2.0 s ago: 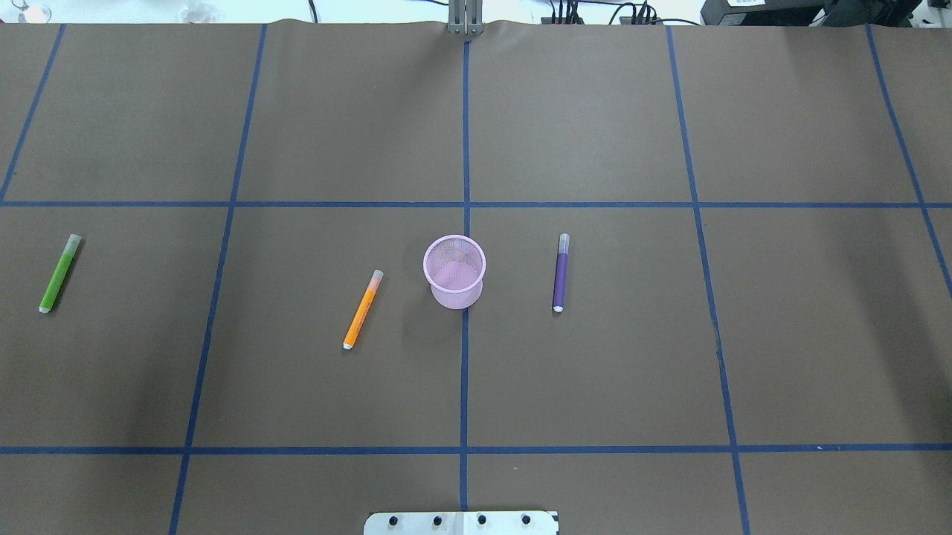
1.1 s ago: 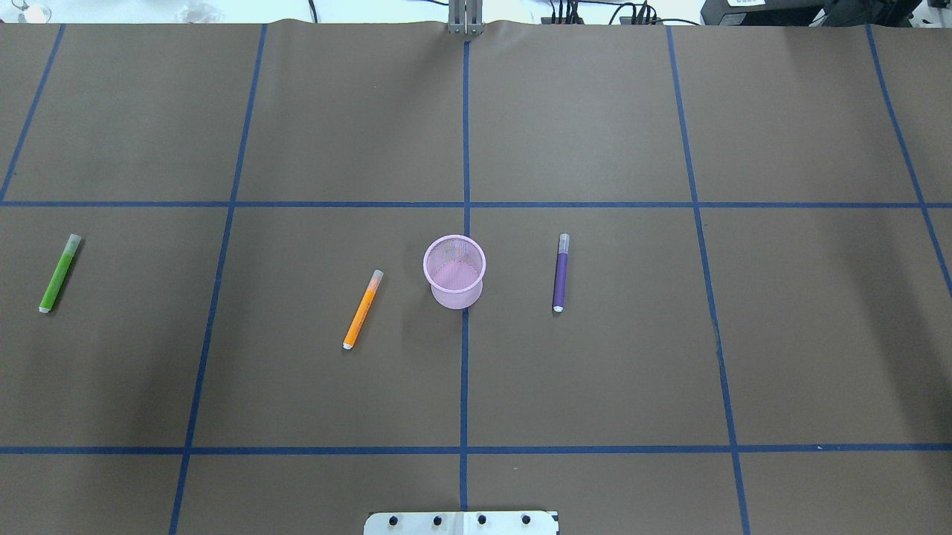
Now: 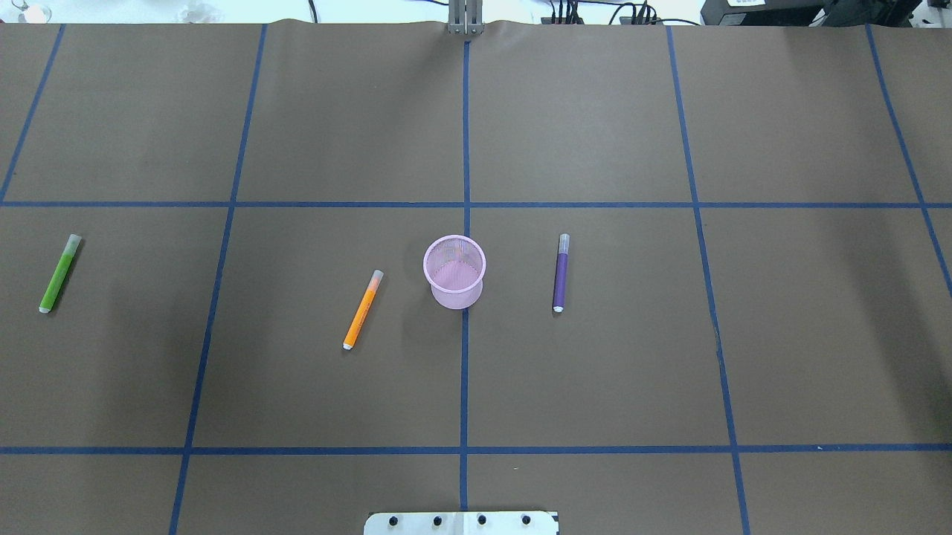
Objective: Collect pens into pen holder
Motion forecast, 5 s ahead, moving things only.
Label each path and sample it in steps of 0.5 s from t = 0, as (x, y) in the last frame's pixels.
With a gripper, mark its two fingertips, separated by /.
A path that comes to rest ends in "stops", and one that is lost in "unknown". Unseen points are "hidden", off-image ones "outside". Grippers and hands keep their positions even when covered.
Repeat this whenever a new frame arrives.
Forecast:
green pen: (59, 273) (59, 273) (59, 273) (59, 273) (59, 273) (60, 274) (62, 276) (66, 274) (73, 270) (89, 233) (131, 179)
robot's left gripper: outside outside/(45, 211) (8, 217)/(62, 224) (10, 225)/(63, 233) (25, 237)/(77, 245) (47, 252)/(94, 260) (64, 257)/(88, 261) (72, 258)/(83, 260) (79, 255)/(88, 257) (96, 220)/(105, 221) (135, 158)/(144, 159)

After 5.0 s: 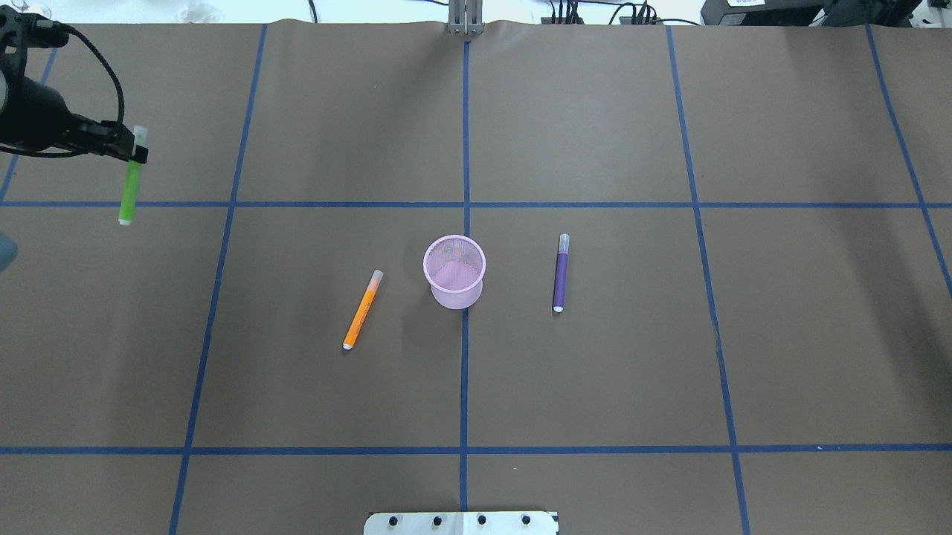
green pen: (134, 175) (185, 129) (220, 104) (246, 109) (287, 125) (313, 134) (314, 135) (318, 139) (343, 146) (401, 159) (453, 183)
robot's left gripper: (138, 155)/(147, 156) (188, 107)/(198, 107) (223, 85)/(234, 84) (251, 90)/(261, 90) (286, 102)/(296, 102) (312, 112)/(322, 113) (314, 113)/(324, 113) (316, 117)/(327, 117) (328, 115)/(338, 116) (391, 135)/(402, 136) (458, 161)/(469, 162)

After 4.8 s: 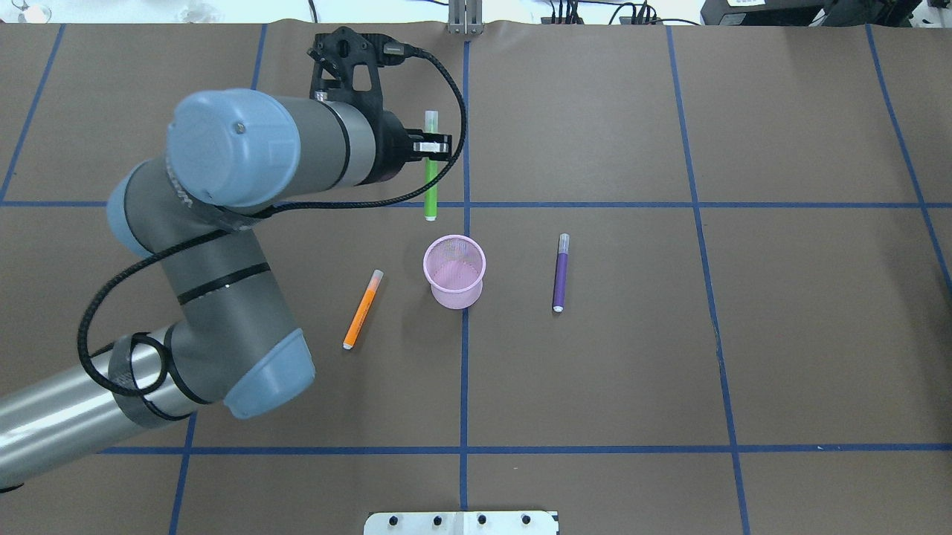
green pen: (431, 165) (475, 202) (464, 218) (449, 229) (455, 244) (460, 258) stops
yellow pen: hidden hidden hidden hidden hidden hidden (947, 144) (869, 122) (795, 104) (749, 116) (703, 128)
robot's left gripper: (427, 143)/(439, 144) (474, 181)/(486, 182) (462, 192)/(472, 194) (449, 208)/(459, 210) (452, 216)/(462, 219) (431, 216)/(480, 228) (404, 220)/(458, 233) (329, 215)/(383, 224) (307, 229)/(359, 243) (335, 250)/(382, 269) (341, 264)/(385, 282)
robot's right gripper: outside outside outside outside outside outside (944, 121)/(951, 119) (909, 79)/(916, 78) (788, 79)/(796, 79) (721, 89)/(728, 89) (680, 103)/(688, 103)

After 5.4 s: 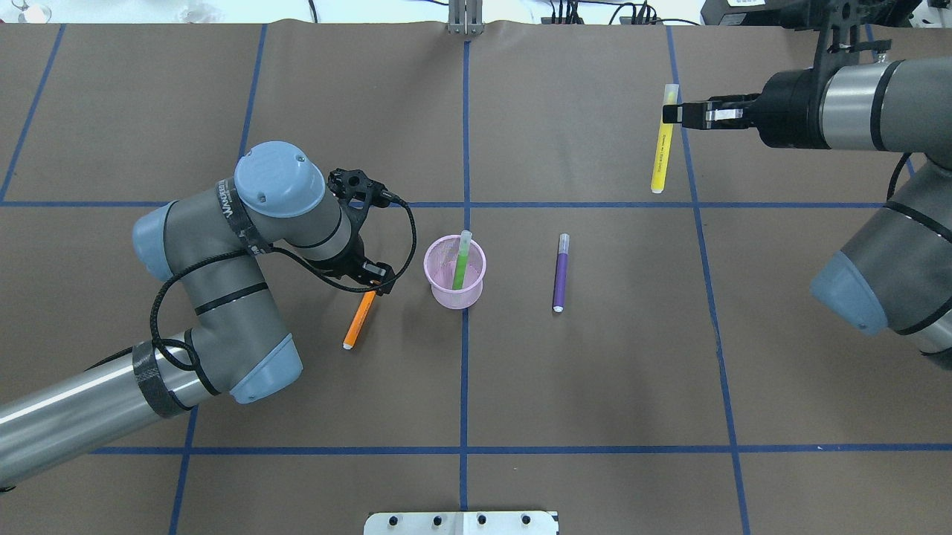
orange pen: (363, 309) (363, 309) (363, 309) (363, 309) (363, 309) (364, 304) (353, 272) (323, 223) (307, 204) stops
yellow pen: (663, 138) (650, 143) (638, 147) (638, 147) (638, 147) (637, 146) (616, 135) (535, 148) (483, 178) (462, 209) (458, 238)
robot's left gripper: (344, 274)/(383, 290) (349, 285)/(383, 300) (357, 294)/(386, 306) (364, 298)/(386, 307) (363, 299)/(383, 307) (368, 300)/(377, 303) (359, 264)/(368, 267) (325, 209)/(334, 211) (309, 192)/(318, 194) stops
robot's right gripper: (663, 114)/(670, 113) (643, 123)/(651, 122) (637, 124)/(644, 123) (637, 124)/(644, 123) (637, 125)/(645, 123) (637, 124)/(644, 123) (619, 113)/(627, 112) (538, 116)/(546, 115) (469, 161)/(479, 160) (459, 190)/(468, 188) (456, 217)/(465, 214)

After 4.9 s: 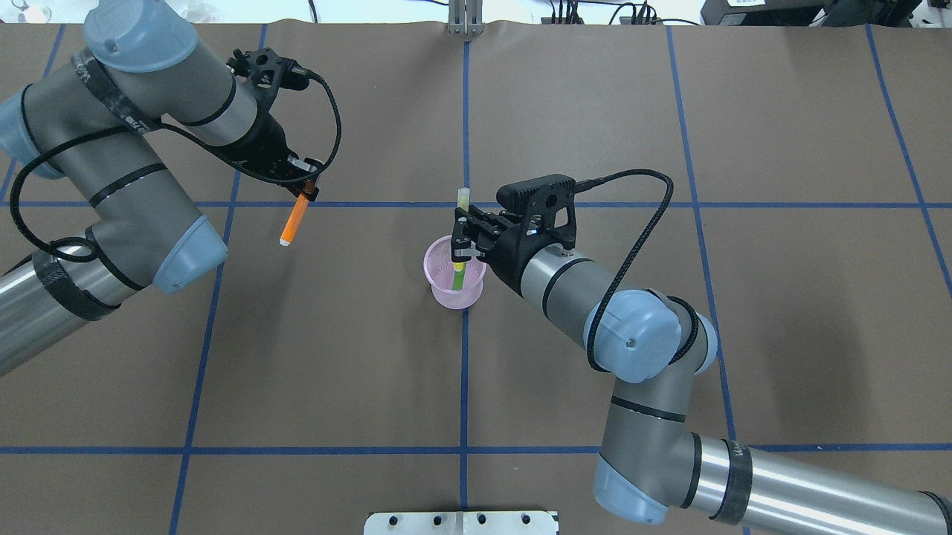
orange pen: (300, 202) (301, 202) (303, 199) (310, 180) (339, 144) (383, 134) (427, 176) (431, 191) (436, 205) (441, 218) (444, 232)
yellow pen: (461, 232) (450, 255) (454, 262) stops
robot's left gripper: (306, 193)/(315, 196) (306, 194)/(315, 197) (308, 192)/(317, 194) (312, 172)/(322, 174) (332, 125)/(343, 126) (397, 129)/(408, 129) (422, 162)/(433, 162) (425, 167)/(436, 167) (433, 180)/(444, 180) (437, 203)/(447, 204) (437, 212)/(448, 213)
robot's right gripper: (457, 212)/(466, 210) (433, 223)/(457, 216) (409, 224)/(466, 209) (439, 197)/(494, 188) (531, 178)/(584, 185) (571, 187)/(626, 202) (581, 209)/(635, 225) (560, 218)/(614, 233) (549, 222)/(601, 235) (541, 226)/(593, 239) (539, 232)/(590, 245)

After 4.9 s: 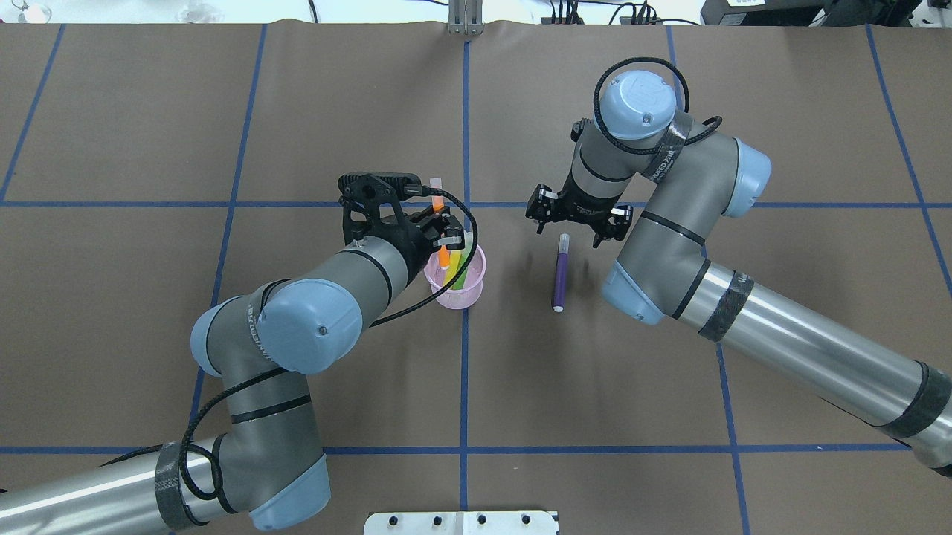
orange pen: (442, 226) (451, 252) (454, 262) stops
purple pen: (561, 273) (561, 273) (561, 273) (561, 273) (561, 273) (559, 273) (554, 271) (551, 261) (548, 237) (522, 191) (504, 165)
robot's left gripper: (437, 211)/(447, 212) (437, 214)/(452, 215) (420, 213)/(469, 217) (420, 212)/(476, 216) (422, 211)/(477, 215) (429, 208)/(476, 211) (431, 205)/(475, 210) (418, 200)/(458, 205) (315, 181)/(352, 186) (215, 184)/(251, 194) (197, 187)/(234, 197)
robot's right gripper: (540, 231)/(591, 244) (539, 235)/(588, 247) (543, 238)/(585, 248) (548, 245)/(580, 253) (545, 249)/(576, 256) (547, 252)/(569, 257) (549, 253)/(558, 255) (550, 241)/(559, 243) (545, 216)/(554, 219) (522, 167)/(532, 170) (478, 128)/(489, 130)

